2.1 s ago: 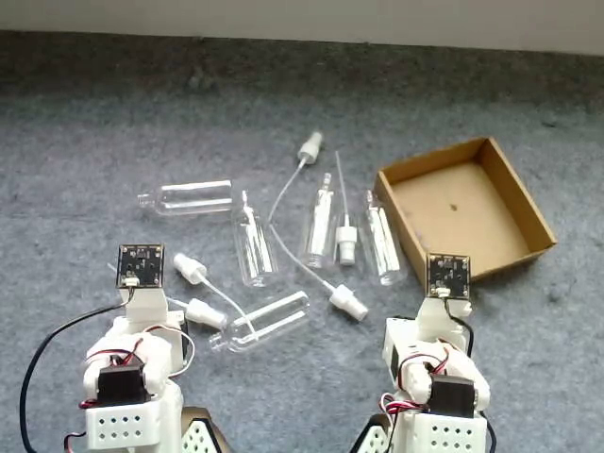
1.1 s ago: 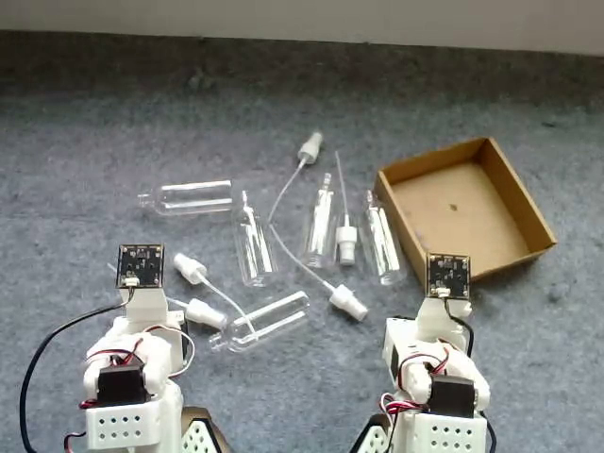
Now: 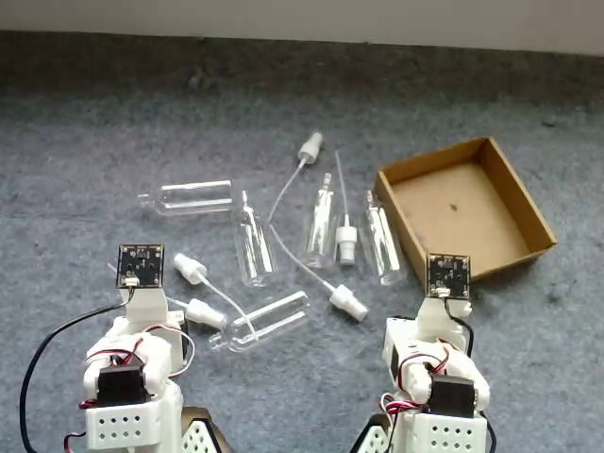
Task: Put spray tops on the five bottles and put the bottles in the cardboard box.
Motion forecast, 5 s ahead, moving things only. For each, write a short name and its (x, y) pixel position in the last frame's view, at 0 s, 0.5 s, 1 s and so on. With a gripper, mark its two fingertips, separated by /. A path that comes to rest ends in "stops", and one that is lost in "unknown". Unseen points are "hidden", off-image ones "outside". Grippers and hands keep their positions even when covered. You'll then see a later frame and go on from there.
right gripper: (415, 319)/(425, 320) (415, 319)/(425, 320) (414, 319)/(424, 320) (414, 309)/(423, 310) (415, 292)/(426, 293) (422, 289)/(433, 288) (425, 275)/(438, 272) (391, 243)/(413, 237) (368, 233)/(403, 227) (361, 234)/(401, 225) (358, 226)/(401, 216)

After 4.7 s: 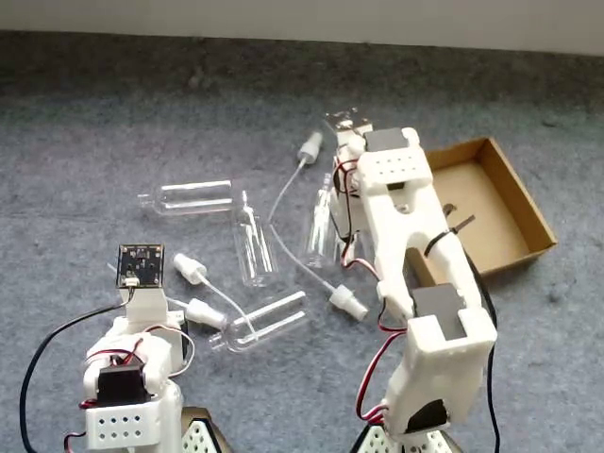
clear plastic bottle: (381, 241) (381, 241) (381, 241) (381, 241) (379, 240) (376, 240) (373, 218) (379, 207) (389, 229) (384, 251) (383, 257)
clear plastic bottle: (320, 224) (320, 224) (320, 224) (320, 224) (313, 222) (306, 221) stops
white spray top with tube: (345, 224) (345, 224) (345, 224) (345, 224) (339, 227) (332, 231) stops
left gripper: (155, 315)/(164, 315) (155, 315)/(164, 315) (155, 315)/(164, 315) (155, 315)/(164, 315) (155, 315)/(164, 315) (155, 315)/(164, 315) (155, 315)/(164, 315) (155, 315)/(164, 315) (155, 315)/(164, 315) (144, 316)/(154, 316) (123, 311)/(133, 314)
right gripper: (359, 236)/(401, 226) (358, 219)/(401, 210) (357, 229)/(401, 217) (356, 240)/(401, 224) (357, 242)/(397, 227) (358, 245)/(392, 231) (357, 224)/(392, 208) (362, 217)/(401, 201) (368, 242)/(412, 228) (361, 258)/(404, 248) (359, 260)/(402, 252)

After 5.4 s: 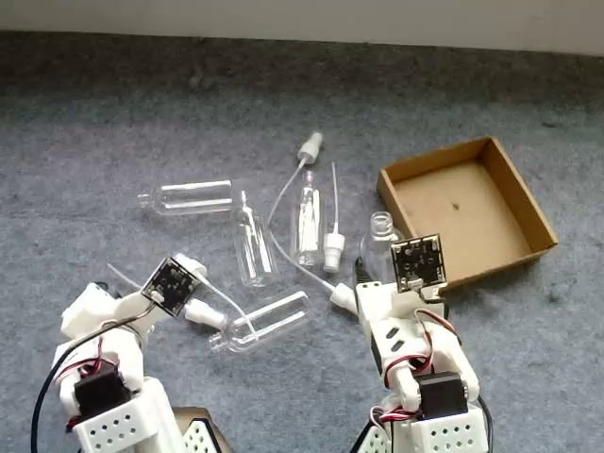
clear plastic bottle: (383, 258) (382, 259) (382, 260) (381, 260) (381, 260) (381, 260) (374, 256) (347, 252) (332, 250) stops
white spray top with tube: (183, 304) (183, 304) (183, 304) (183, 304) (183, 304) (179, 308) (170, 285) (178, 224) (218, 164) (269, 116) (270, 136)
left gripper: (113, 299)/(123, 308) (135, 297)/(141, 318) (157, 296)/(160, 328) (176, 295)/(176, 332) (192, 296)/(190, 327) (195, 301)/(192, 322) (193, 276)/(190, 297) (192, 200)/(206, 214) (213, 130)/(241, 133) (249, 78)/(281, 72) (249, 98)/(285, 91)
right gripper: (360, 258)/(404, 252) (359, 259)/(403, 253) (358, 261)/(402, 254) (358, 261)/(402, 255) (358, 261)/(402, 255) (358, 261)/(402, 255) (350, 256)/(394, 247) (321, 250)/(361, 237) (305, 246)/(346, 231) (303, 240)/(351, 227) (303, 240)/(351, 227)

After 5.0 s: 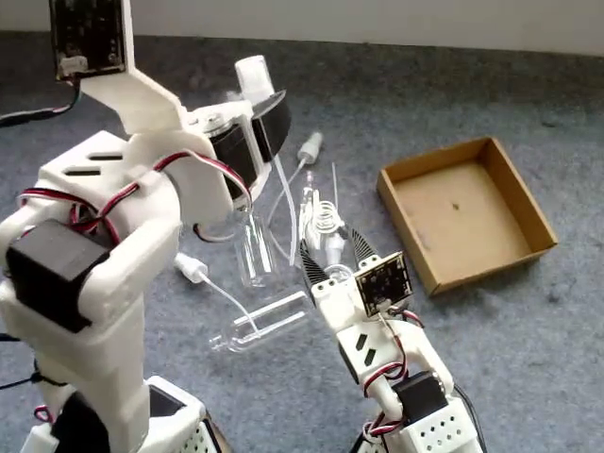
white spray top with tube: (270, 136) (285, 145) (284, 136) (274, 142) (266, 137) (277, 148) (286, 156) (277, 153) (272, 156) (282, 169) (300, 191)
left gripper: (249, 98)/(285, 91) (257, 112)/(297, 106) (253, 107)/(293, 103) (240, 116)/(280, 111) (226, 116)/(270, 107) (239, 127)/(281, 119) (250, 134)/(291, 128) (239, 132)/(283, 126) (233, 136)/(276, 131) (245, 148)/(287, 144) (267, 170)/(307, 169)

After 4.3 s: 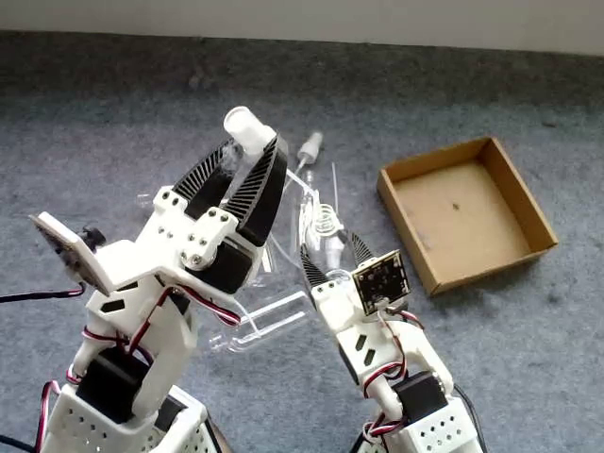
clear plastic bottle: (331, 250) (331, 251) (331, 251) (331, 260) (331, 260) (331, 262) (331, 263) (334, 261) (349, 260) (358, 249) (324, 232)
white spray top with tube: (275, 160) (293, 182) (311, 204) (316, 229) (316, 231) (317, 234) (318, 235) (322, 228) (337, 221) (355, 204) (320, 178)
left gripper: (237, 139)/(278, 134) (258, 161)/(299, 159) (279, 184)/(319, 184) (289, 205)/(325, 212) (289, 206)/(325, 213) (291, 209)/(326, 217) (294, 214)/(329, 223) (297, 226)/(341, 240) (287, 231)/(335, 251) (282, 240)/(303, 250) (300, 273)/(317, 284)
right gripper: (303, 244)/(351, 232) (302, 245)/(351, 232) (302, 246)/(350, 232) (300, 255)/(343, 230) (300, 258)/(341, 233) (299, 259)/(339, 234) (299, 260)/(338, 234) (304, 256)/(346, 233) (320, 248)/(364, 229) (330, 234)/(378, 222) (293, 220)/(345, 204)

